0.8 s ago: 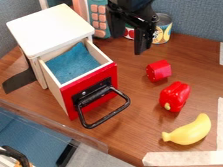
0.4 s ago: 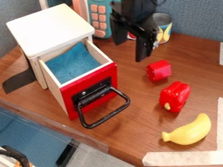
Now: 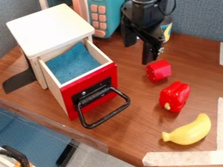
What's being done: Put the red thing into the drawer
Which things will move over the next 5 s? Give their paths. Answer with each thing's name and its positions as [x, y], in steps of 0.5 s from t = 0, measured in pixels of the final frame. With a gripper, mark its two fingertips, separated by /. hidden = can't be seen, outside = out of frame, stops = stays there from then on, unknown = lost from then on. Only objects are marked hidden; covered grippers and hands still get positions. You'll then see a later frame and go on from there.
red hexagonal block: [159, 71] [159, 71] [159, 71] [159, 71] [159, 71] [159, 71] [156, 66] [142, 51] [121, 36] [91, 38] [79, 48]
black robot gripper: [130, 44]/[147, 63] [142, 44]/[156, 63] [149, 48]/[162, 67] [153, 54]/[167, 71] [156, 60]/[171, 76] [156, 62]/[170, 77] [153, 59]/[168, 73] [139, 43]/[155, 57] [118, 29]/[136, 42] [88, 29]/[107, 43] [76, 39]/[93, 53]

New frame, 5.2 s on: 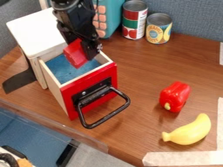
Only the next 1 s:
red hexagonal block: [77, 53] [72, 59] [71, 74]
black robot gripper: [73, 44]/[90, 58] [67, 47]/[85, 61] [61, 50]/[80, 63]

